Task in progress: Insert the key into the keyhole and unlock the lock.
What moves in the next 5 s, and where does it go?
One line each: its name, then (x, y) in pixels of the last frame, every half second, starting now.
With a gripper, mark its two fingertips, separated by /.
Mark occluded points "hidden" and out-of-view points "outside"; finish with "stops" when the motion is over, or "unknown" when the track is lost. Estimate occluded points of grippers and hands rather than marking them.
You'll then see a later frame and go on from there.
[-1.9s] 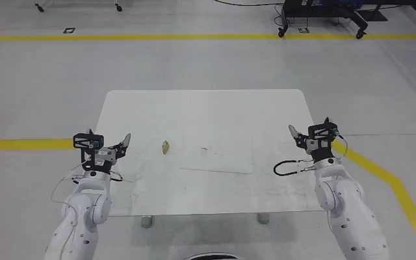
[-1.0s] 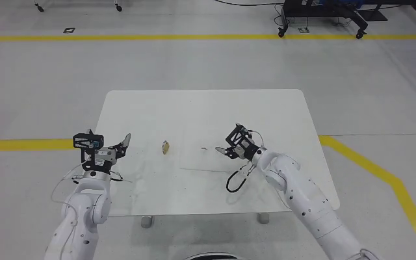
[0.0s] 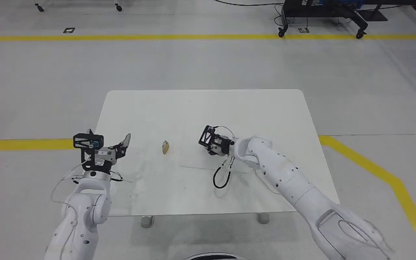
small silver key: (206, 149) (215, 135) (224, 121) (220, 120) (214, 120) (200, 122) (193, 123) (190, 124) stops
robot's left gripper: (91, 131)/(134, 136) (91, 131)/(134, 136) (91, 131)/(133, 136) (131, 133)/(150, 131) (154, 137)/(161, 133) (184, 132)/(184, 123) (187, 131)/(188, 125) (188, 129)/(189, 126) (189, 129)/(190, 127) (185, 125)/(185, 125) (181, 124)/(182, 121)
robot's right gripper: (201, 143)/(201, 142) (216, 117)/(216, 117) (222, 116)/(222, 116) (220, 114)/(220, 114) (218, 114)/(219, 114) (200, 116)/(200, 116) (190, 118)/(190, 118) (189, 119)/(189, 119) (189, 120)/(189, 120) (189, 120)/(189, 120) (188, 125)/(188, 125)

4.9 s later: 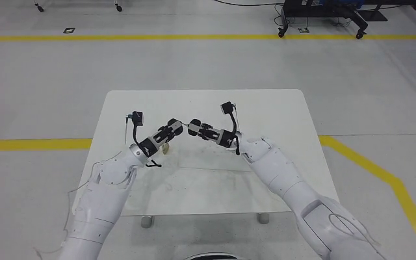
small silver key: (186, 125) (198, 118) (198, 118) (198, 118) (198, 118) (198, 118) (201, 116) (212, 115) (220, 120) (216, 125) (213, 130)
brass padlock: (166, 147) (166, 147) (166, 147) (165, 147) (169, 145) (173, 143) (176, 138) (183, 128) (196, 123) (198, 124) (199, 125)
robot's left gripper: (181, 122)/(181, 122) (162, 131)/(171, 127) (150, 142)/(176, 149) (160, 141)/(172, 145) (162, 139)/(162, 139) (174, 139)/(174, 139) (178, 139)/(178, 138) (186, 126)/(186, 125) (197, 121)/(197, 121) stops
robot's right gripper: (187, 125)/(187, 125) (200, 119)/(200, 119) (200, 119)/(200, 119) (200, 119)/(200, 119) (200, 119)/(200, 119) (200, 119)/(200, 119) (200, 119)/(200, 119) (214, 116)/(214, 116) (222, 118)/(222, 118) (220, 121)/(220, 121) (213, 134)/(213, 134)

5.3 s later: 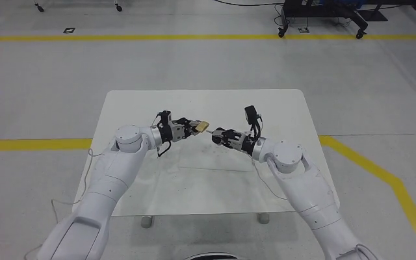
small silver key: (211, 133) (212, 131) (211, 131) (210, 131) (210, 131) (210, 130) (209, 129) (206, 123) (205, 126) stops
robot's left gripper: (201, 124)/(201, 124) (202, 125)/(202, 125) (202, 125)/(202, 125) (204, 127)/(204, 127) (204, 126)/(204, 126) (203, 125)/(203, 125) (204, 126)/(204, 126) (200, 117)/(200, 117) stops
robot's right gripper: (212, 133)/(212, 133) (212, 130)/(212, 131) (211, 131)/(211, 132) (210, 132)/(210, 132) (209, 130)/(209, 131) (210, 130)/(211, 133) (210, 131)/(210, 131) (209, 123)/(213, 142) (210, 123)/(208, 137) (203, 128)/(202, 134) (204, 127)/(204, 127)

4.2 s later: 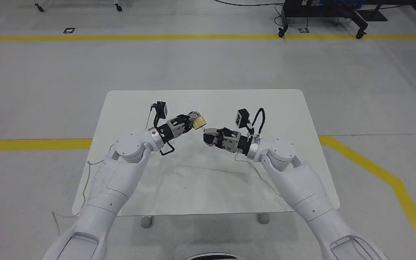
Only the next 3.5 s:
small silver key: (204, 128) (206, 127) (208, 126) (211, 125) (213, 131) (215, 140) (212, 156) (210, 155)
brass padlock: (198, 121) (199, 121) (201, 121) (203, 121) (206, 126) (208, 135) (208, 149) (207, 149)
robot's left gripper: (200, 115)/(200, 115) (201, 115)/(201, 115) (202, 115)/(202, 115) (202, 115)/(202, 115) (200, 116)/(200, 116) (205, 129)/(206, 129) (207, 144)/(208, 144) (188, 121)/(205, 118)
robot's right gripper: (204, 129)/(203, 135) (203, 129)/(202, 131) (208, 123)/(208, 123) (210, 124)/(210, 124) (211, 124)/(210, 127) (252, 100)/(238, 131) (260, 100)/(244, 130) (260, 100)/(244, 130)

